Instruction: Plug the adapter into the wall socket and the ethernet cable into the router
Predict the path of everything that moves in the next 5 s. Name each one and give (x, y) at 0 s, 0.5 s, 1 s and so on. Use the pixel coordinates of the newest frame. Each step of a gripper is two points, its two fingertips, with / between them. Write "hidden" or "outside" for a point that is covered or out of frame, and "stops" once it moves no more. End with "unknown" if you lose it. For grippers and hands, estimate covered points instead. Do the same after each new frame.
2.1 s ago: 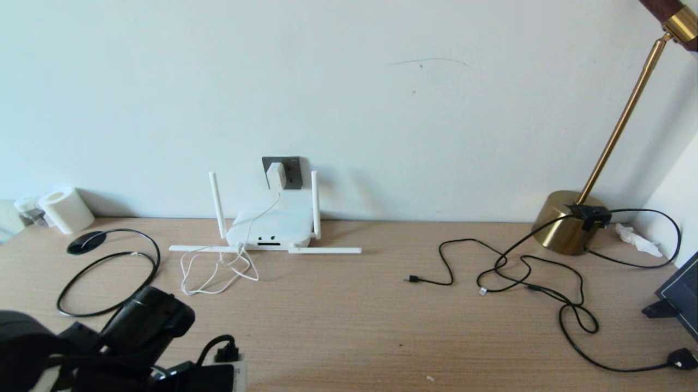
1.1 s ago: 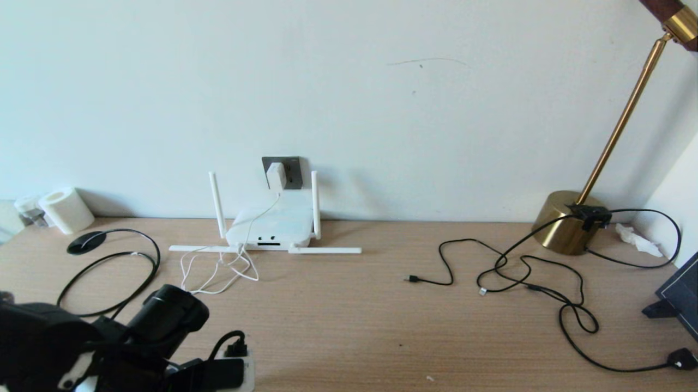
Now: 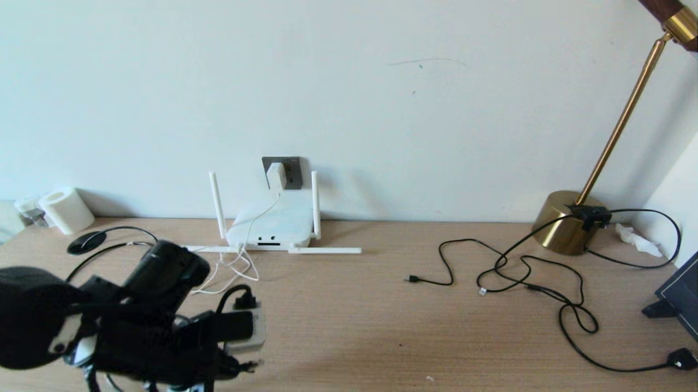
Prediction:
black ethernet cable: (133, 307) (168, 272) (184, 254) (203, 247) (228, 249) (254, 252) (280, 255) (292, 256) (308, 261) (318, 266) (322, 269)
robot's left gripper: (232, 360)/(232, 363) (301, 246)/(301, 249) (314, 217)/(314, 220) (346, 201)/(346, 204) (380, 206)/(381, 210) (441, 219)/(441, 223) (464, 234)/(464, 237) (470, 229)/(470, 233) (488, 236)/(488, 240) (502, 238)/(502, 242) (510, 243)/(510, 247)
robot's right gripper: outside outside outside outside (663, 252)/(646, 253) (594, 246)/(576, 245) (565, 272)/(554, 252) (556, 274)/(546, 255) (552, 268)/(541, 247) (549, 267)/(538, 247) (543, 263)/(533, 245)

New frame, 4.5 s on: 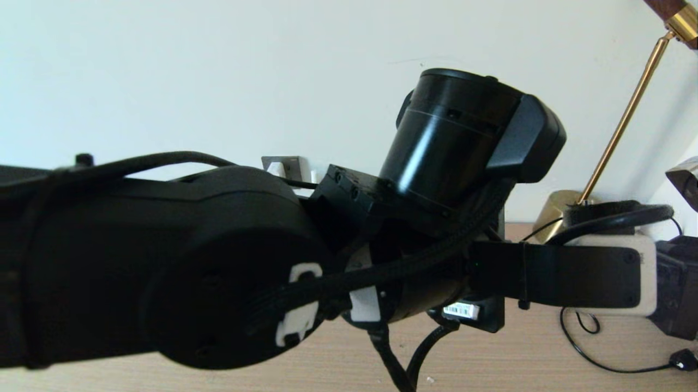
black ethernet cable: (318, 267) (323, 269) (325, 270) (325, 270) (316, 265) (295, 254) (273, 243) (254, 231) (239, 231) stops
robot's left gripper: (502, 239)/(502, 242) (510, 243)/(510, 247) (509, 245)/(509, 249) (515, 240)/(515, 244) (509, 215)/(510, 272) (444, 189)/(453, 281) (402, 104)/(432, 200) (373, 113)/(397, 207) (366, 129)/(380, 224) (358, 127)/(373, 223) (355, 122)/(372, 220)
robot's right gripper: (549, 266)/(538, 246) (543, 263)/(533, 245) (537, 254)/(536, 252) (537, 254)/(536, 252) (539, 253)/(538, 252) (560, 208)/(556, 213) (503, 183)/(500, 191) (438, 145)/(437, 153) (398, 157)/(398, 164) (390, 164)/(390, 172) (393, 163)/(394, 172)

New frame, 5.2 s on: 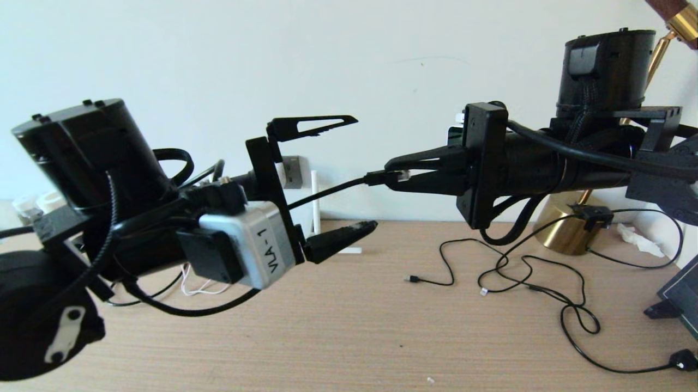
black ethernet cable: (234, 234) (231, 236) (228, 238) (227, 238) (219, 244) (199, 258) (180, 272) (174, 300) (171, 312) (168, 314) (164, 309)
robot's left gripper: (353, 121)/(371, 219) (351, 127)/(369, 224) (354, 141)/(367, 213) (363, 176)/(364, 183) (361, 176)/(363, 184) (341, 174)/(343, 181) (277, 214)/(282, 216) (257, 245)/(262, 246) (247, 295)/(251, 296) (245, 276)/(249, 276) (253, 275)/(257, 275)
robot's right gripper: (390, 164)/(390, 173) (384, 167)/(384, 176) (377, 174)/(377, 183) (376, 174)/(377, 183) (371, 168)/(373, 194) (388, 142)/(397, 198) (487, 233)/(512, 235) (677, 296)/(678, 295) outside outside outside

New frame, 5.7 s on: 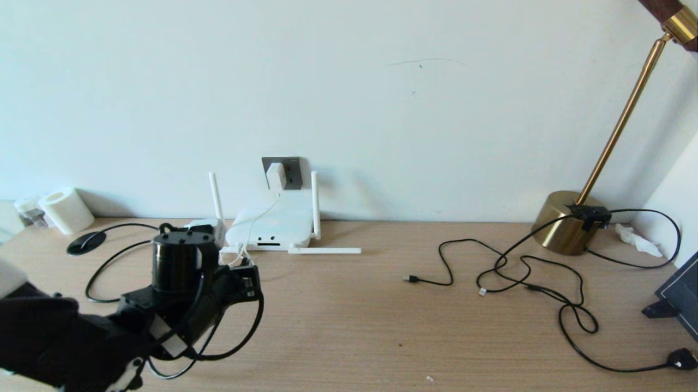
black ethernet cable: (159, 303) (167, 295) (173, 291) (175, 287) (170, 285) stops
robot's left gripper: (236, 265)/(240, 265) (250, 265)/(254, 265) (263, 260)/(266, 260) (265, 253)/(268, 253) (257, 253)/(261, 253) (262, 253)/(266, 253) (265, 253)/(269, 253) stops

